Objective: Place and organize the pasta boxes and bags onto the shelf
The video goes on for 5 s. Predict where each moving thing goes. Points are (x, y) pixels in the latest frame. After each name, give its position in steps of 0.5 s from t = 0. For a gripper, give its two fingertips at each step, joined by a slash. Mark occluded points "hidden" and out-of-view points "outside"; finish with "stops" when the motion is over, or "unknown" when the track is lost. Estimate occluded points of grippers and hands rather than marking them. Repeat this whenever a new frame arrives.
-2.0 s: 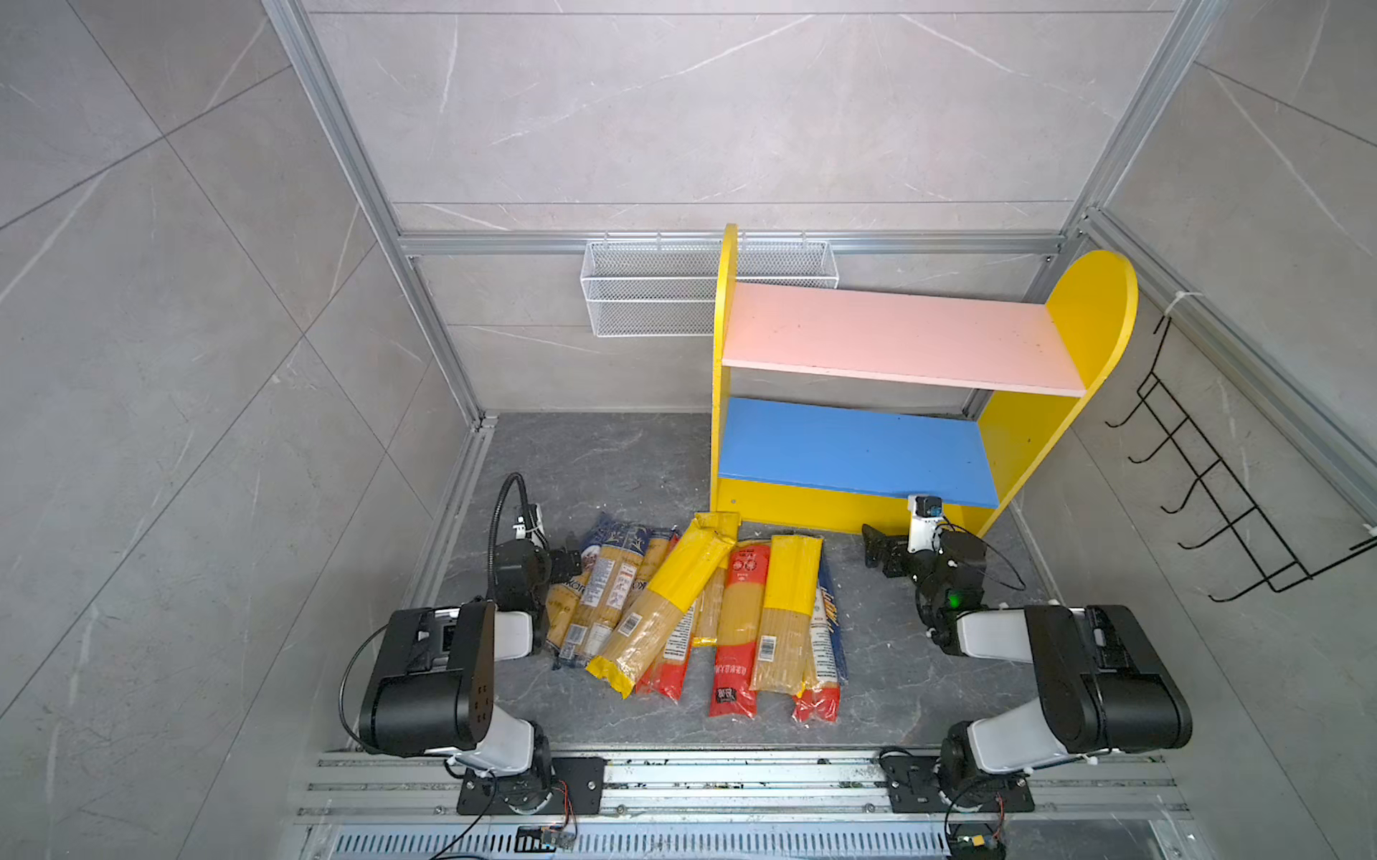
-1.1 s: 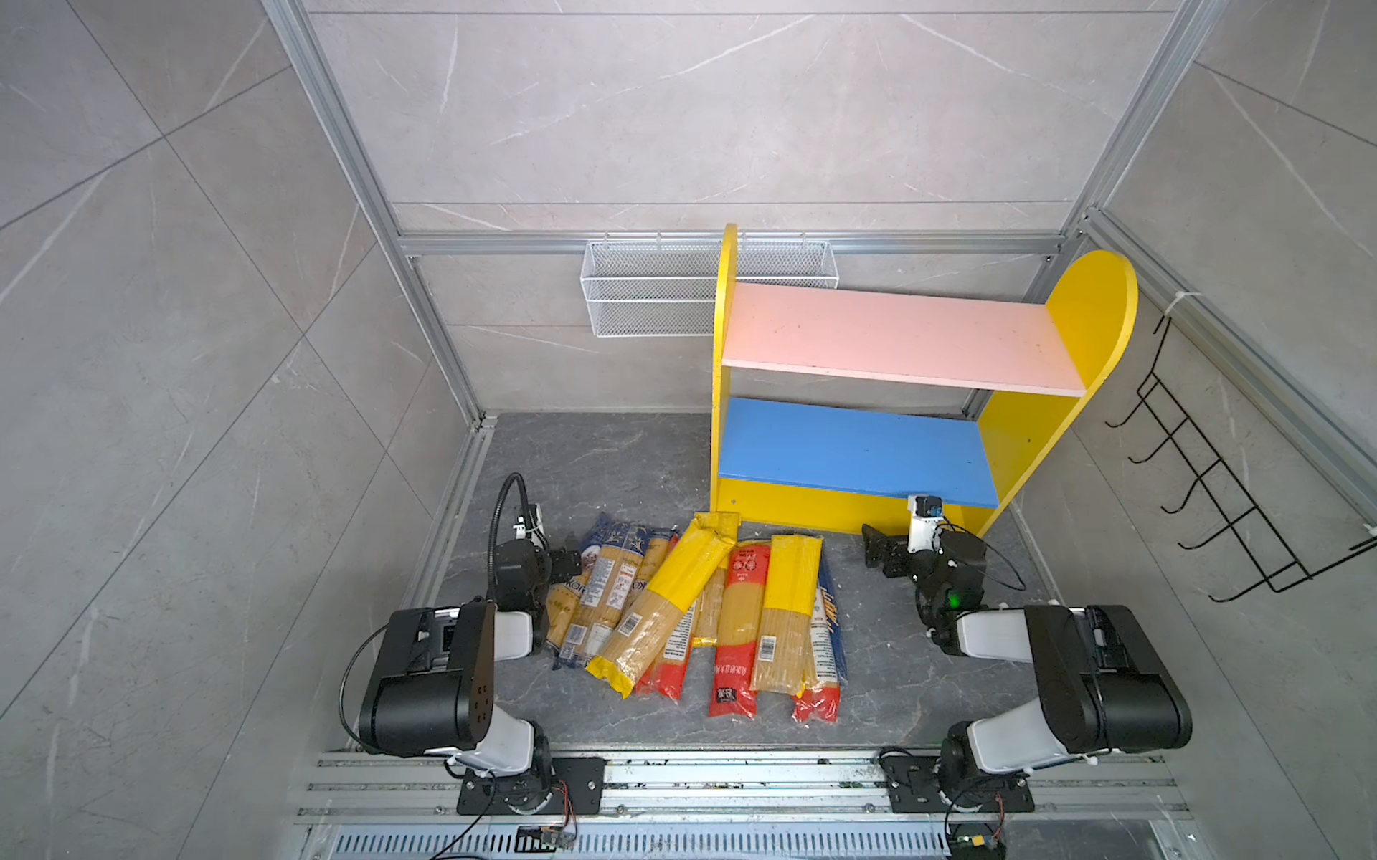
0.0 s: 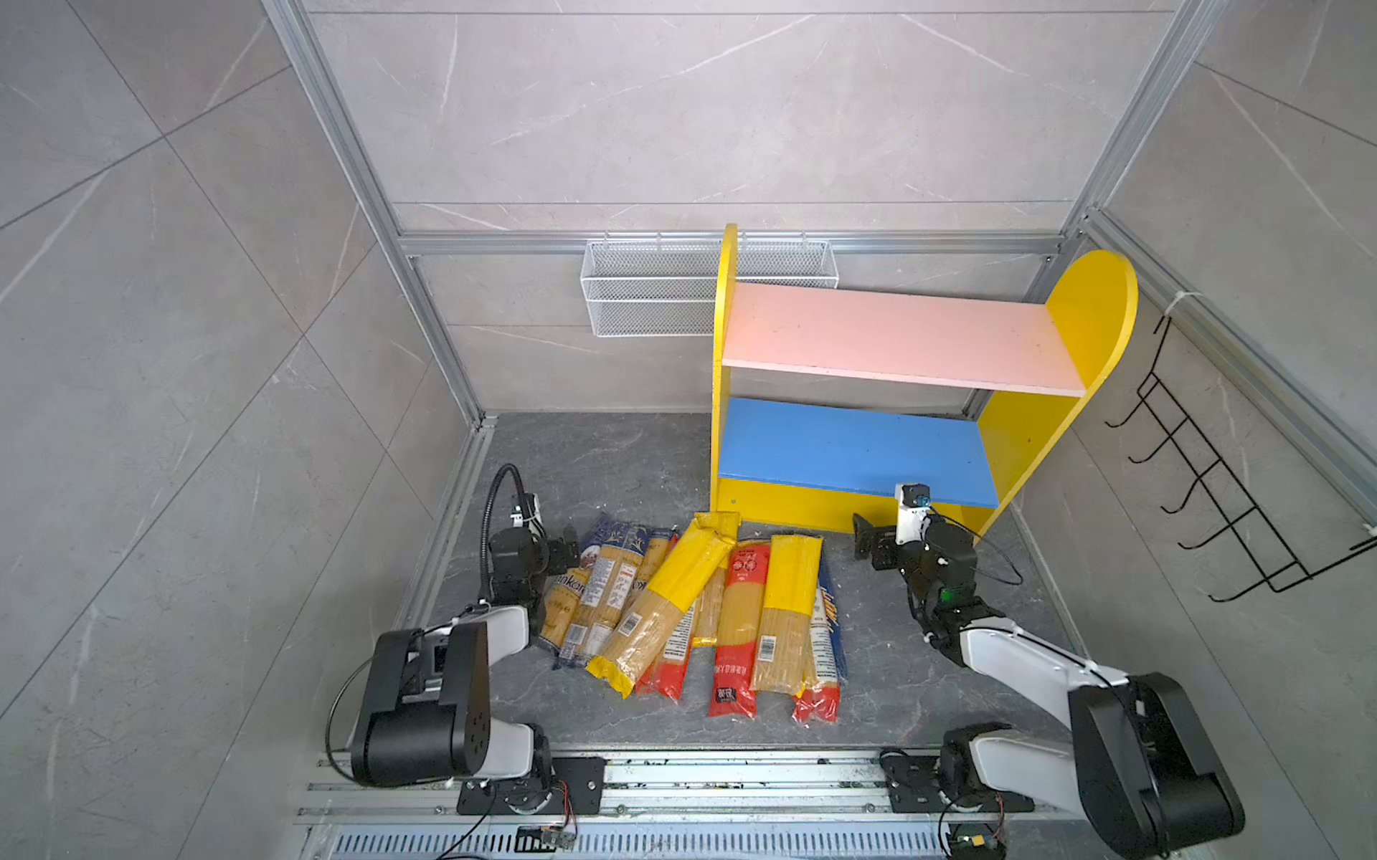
yellow and clear spaghetti bag: (788, 615) (788, 615) (788, 615) (788, 615) (788, 615) (786, 615) (788, 615) (798, 585) (827, 504) (873, 405) (850, 338)
robot's left gripper: (518, 534)/(570, 528) (519, 503)/(578, 499) (569, 530)/(631, 534) (570, 545)/(633, 550) (565, 555)/(628, 562) (578, 552)/(640, 562) (581, 548)/(643, 558) (589, 523)/(652, 532) (600, 500)/(663, 511) (624, 472)/(685, 487) (629, 452)/(691, 470)
robot's right gripper: (855, 516)/(908, 511) (853, 517)/(910, 524) (790, 568)/(851, 565) (750, 628)/(810, 628) (750, 637)/(807, 641) (754, 639)/(800, 642) (773, 648)/(789, 650) (770, 618)/(788, 621) (829, 510)/(849, 512) (845, 442)/(867, 443) (839, 375)/(858, 379)

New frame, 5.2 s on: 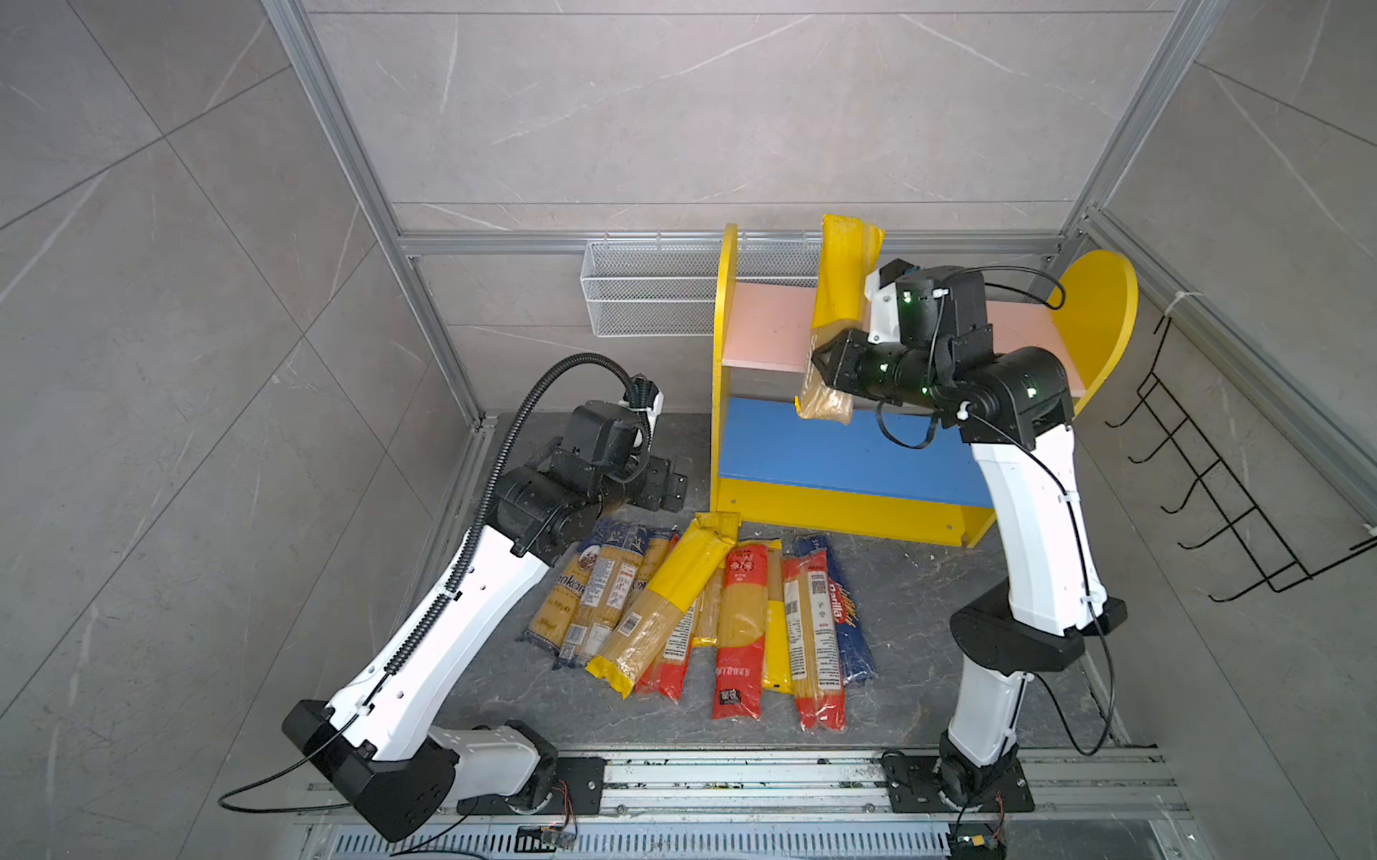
yellow and clear spaghetti bag: (837, 318) (798, 286) (774, 295) (755, 314) stops
robot's left gripper: (626, 452)/(688, 469) (615, 429)/(681, 443) (616, 431)/(681, 443) (612, 442)/(677, 453) (597, 450)/(664, 460) (575, 524)/(640, 528) (565, 564)/(627, 557) (571, 570)/(632, 556) (592, 546)/(654, 536) (596, 536)/(657, 532) (600, 535)/(661, 536)
robot's right gripper: (816, 354)/(833, 359) (780, 312)/(790, 321) (758, 312)/(772, 326) (767, 299)/(805, 322) (768, 370)/(828, 371) (785, 564)/(841, 556) (806, 648)/(864, 641) (781, 676)/(835, 671) (779, 678)/(830, 676) (782, 677)/(833, 679) (789, 686)/(843, 687)

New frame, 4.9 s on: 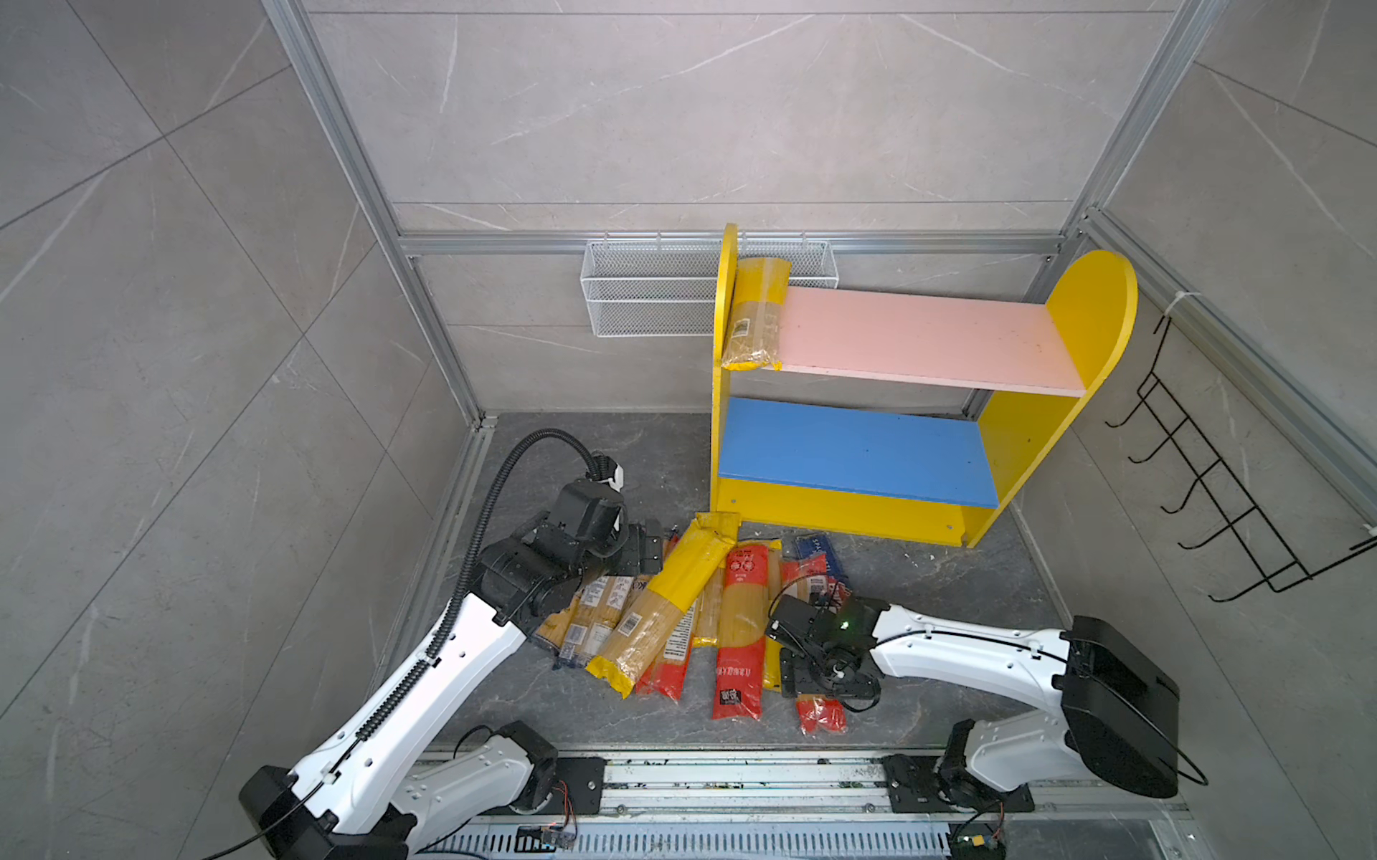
red-ended spaghetti bag with white label: (813, 641) (809, 643) (822, 636) (815, 617) (820, 613) (830, 634) (837, 598) (848, 545) (860, 492) (870, 432) (872, 356)
yellow spaghetti bag with window: (772, 615) (772, 615) (779, 615) (788, 606) (794, 600) (794, 611) (794, 591) stops
robot's left gripper: (600, 535)/(661, 535) (599, 534)/(660, 539) (601, 533)/(662, 539) (605, 527)/(665, 533) (604, 519)/(666, 523) (611, 519)/(672, 525) (609, 519)/(670, 525) (612, 518)/(672, 528) (617, 506)/(677, 518) (614, 501)/(674, 514) (610, 496)/(672, 511)
robot's right gripper: (791, 684)/(845, 685) (794, 691)/(818, 692) (810, 684)/(826, 686) (805, 665)/(821, 665) (811, 660)/(827, 661) (819, 679)/(834, 681) (826, 641)/(842, 644) (836, 621)/(850, 622) (867, 562)/(882, 563) (862, 491)/(877, 491) (847, 397)/(860, 401)

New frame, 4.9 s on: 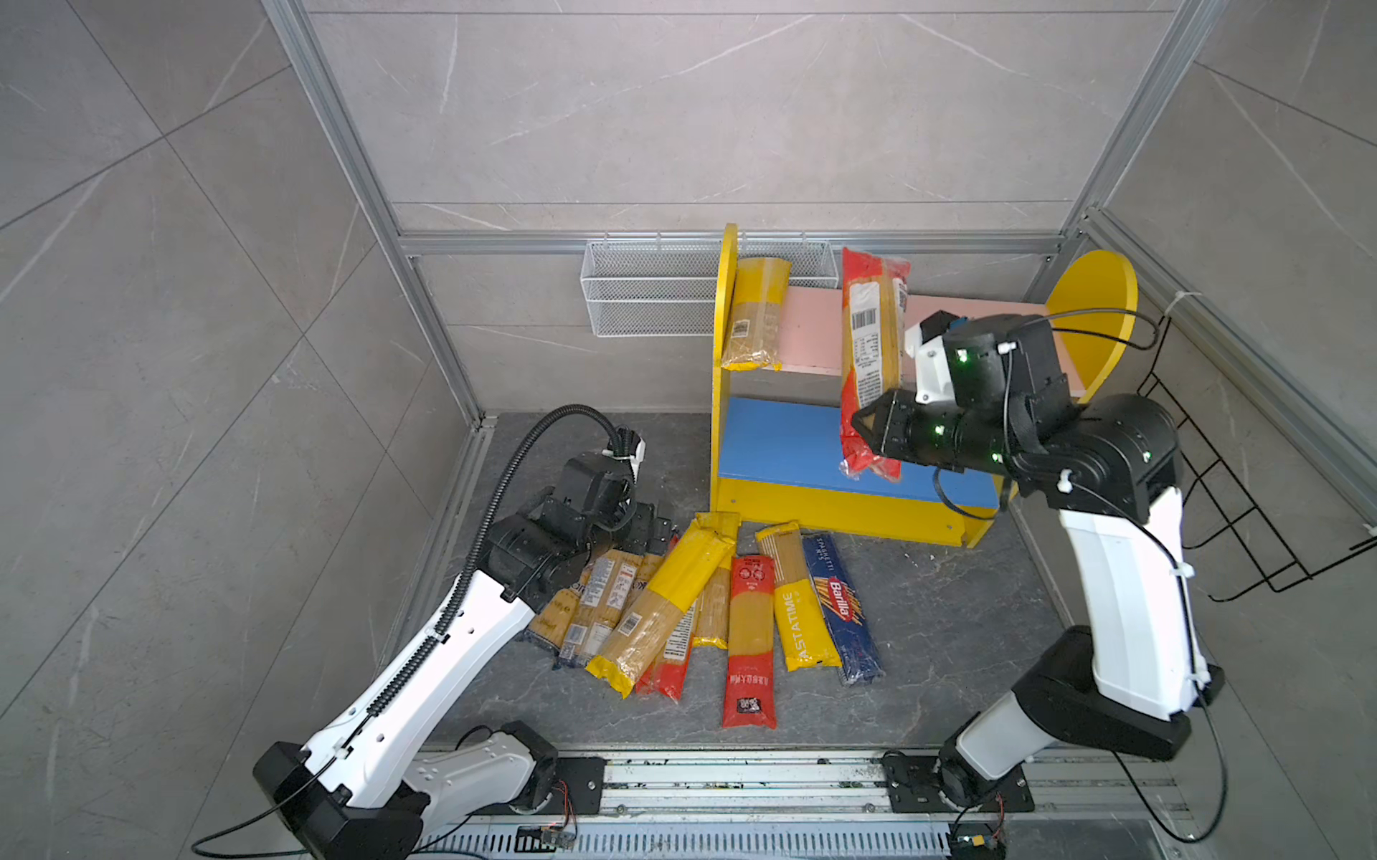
red-ended spaghetti bag with white label: (874, 363) (867, 325) (826, 295) (812, 308) stops
red spaghetti bag: (749, 639) (749, 639) (749, 639) (749, 639) (749, 639) (749, 639) (749, 639) (749, 639) (750, 637) (751, 635) (766, 610)
robot's left gripper: (610, 499)/(671, 513) (655, 471)/(710, 495) (708, 393)/(757, 426) (728, 370)/(776, 403) (726, 386)/(773, 417) (712, 420)/(758, 451) (699, 527)/(741, 560) (628, 598)/(669, 632) (585, 632)/(626, 665) (582, 632)/(625, 664) (612, 591)/(661, 620)
robot's right gripper: (855, 418)/(869, 422) (847, 367)/(857, 374) (811, 332)/(818, 339) (799, 318)/(813, 335) (820, 308)/(856, 339) (824, 394)/(870, 414) (805, 572)/(858, 581) (747, 656)/(801, 655) (725, 685)/(778, 685) (741, 682)/(753, 682) (761, 667)/(776, 667)

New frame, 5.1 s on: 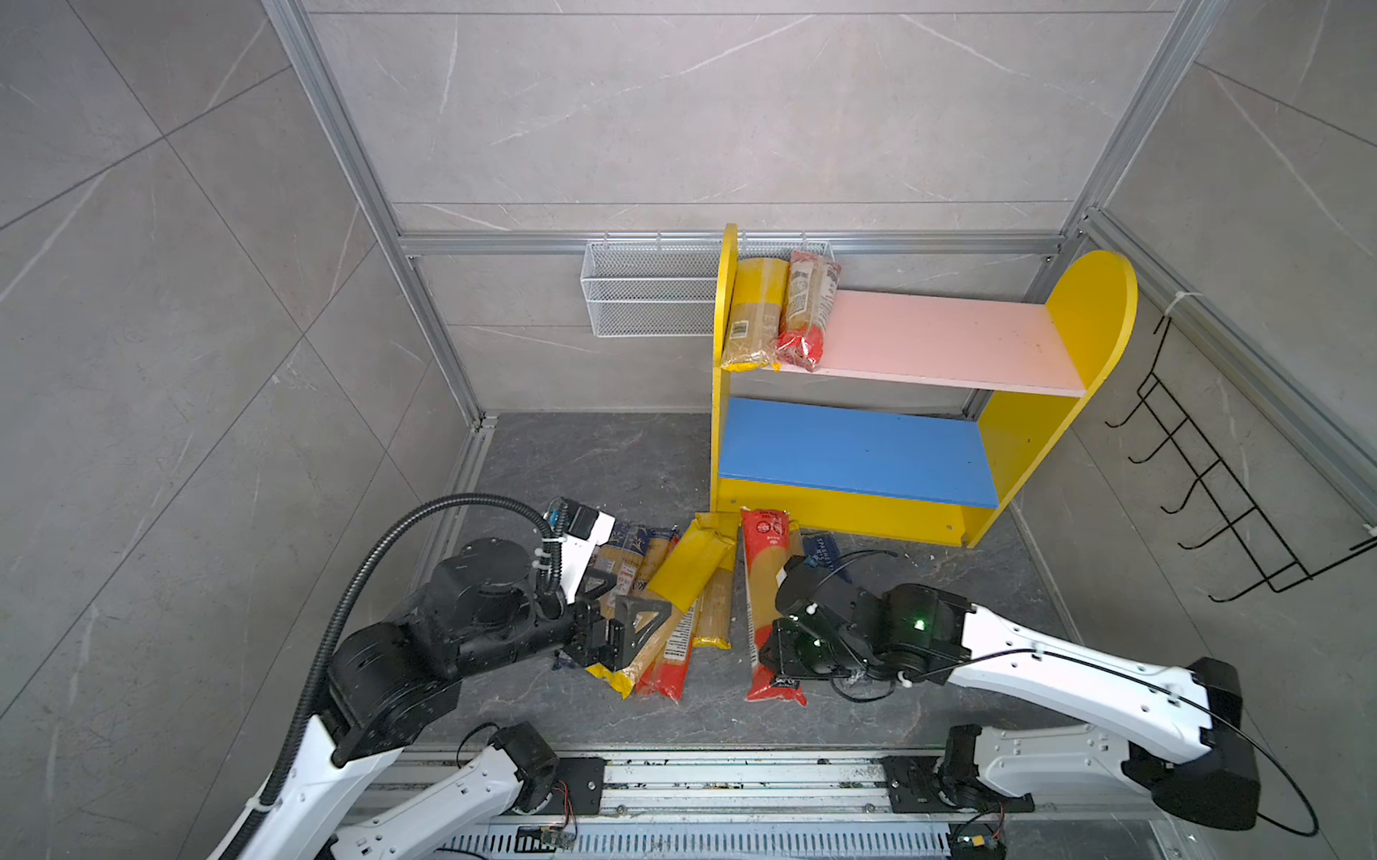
red spaghetti bag: (770, 604) (813, 559) (874, 484) (907, 391) (899, 334) (885, 304) (877, 308) (870, 317) (860, 319) stops
robot's left gripper: (622, 581)/(672, 609) (670, 515)/(721, 548) (715, 476)/(764, 513) (754, 435)/(801, 471) (771, 408)/(819, 447) (782, 384)/(834, 418) (779, 378)/(831, 408) (769, 398)/(821, 428) (758, 396)/(811, 427) (750, 404)/(804, 433) (730, 431)/(783, 460)
robot's right gripper: (762, 656)/(777, 657) (803, 619)/(818, 620) (857, 559)/(873, 560) (880, 444)/(896, 451) (869, 387)/(881, 396) (862, 336)/(868, 346) (854, 332)/(863, 348) (853, 334)/(862, 349) (837, 335)/(851, 354) (876, 337)/(901, 363) (889, 422)/(926, 442)

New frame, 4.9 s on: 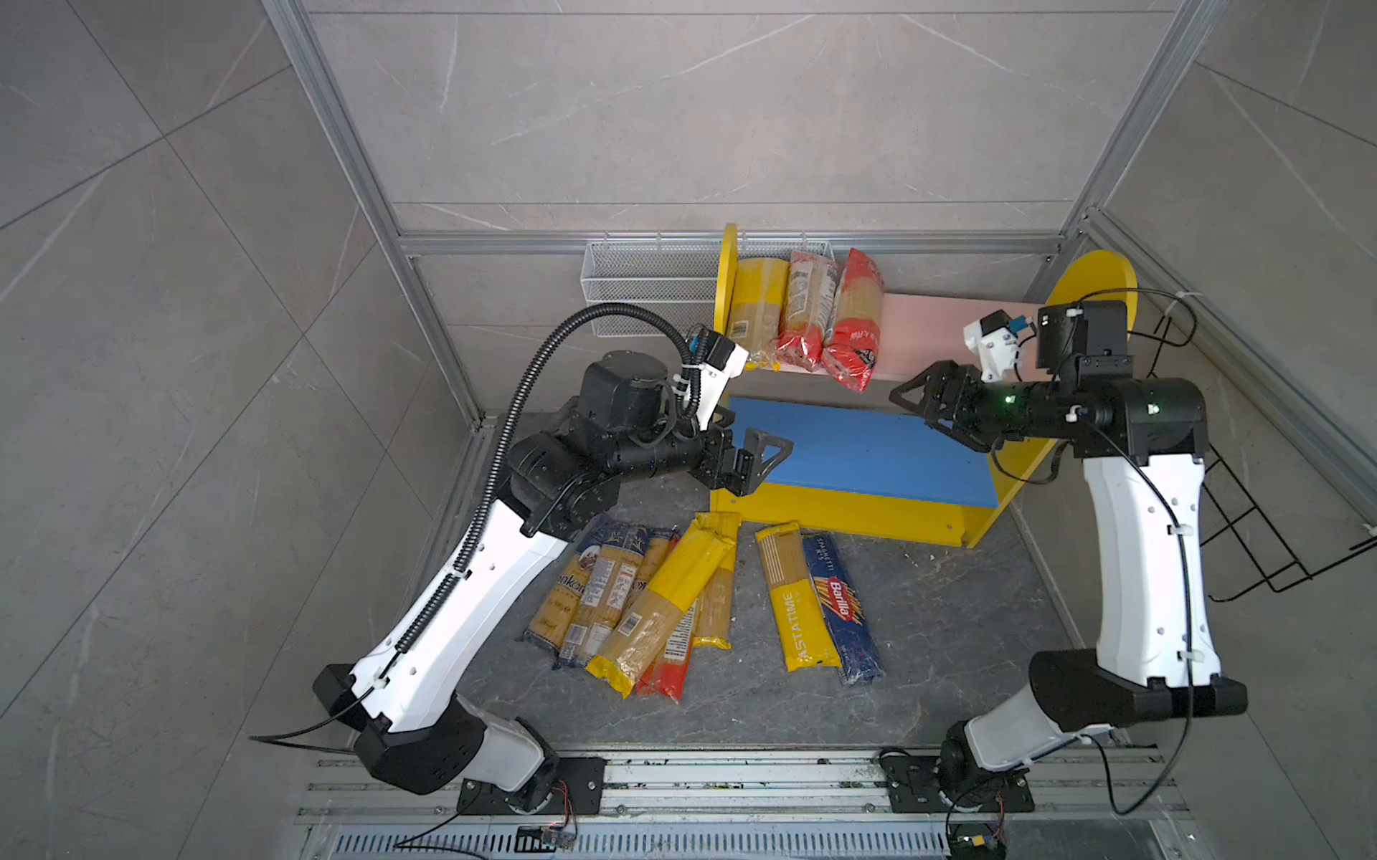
yellow spaghetti bag with window: (798, 596) (798, 596) (798, 596) (798, 596) (796, 598) (796, 598) (818, 597) (839, 596) (903, 561) (951, 473) (919, 378)
robot's left gripper: (737, 420)/(790, 449) (695, 488)/(746, 514) (648, 567)/(697, 586) (640, 572)/(693, 580) (672, 506)/(729, 523) (661, 490)/(718, 504) (638, 497)/(694, 516) (624, 508)/(679, 535) (625, 510)/(680, 538) (647, 486)/(700, 512) (669, 449)/(722, 474)
robot's right gripper: (891, 397)/(927, 420) (873, 537)/(918, 551) (826, 617)/(873, 625) (781, 619)/(828, 621) (772, 627)/(819, 625) (779, 632)/(816, 628) (785, 647)/(800, 648) (814, 637)/(831, 640) (881, 607)/(899, 611) (922, 524)/(942, 528) (904, 413)/(924, 418)

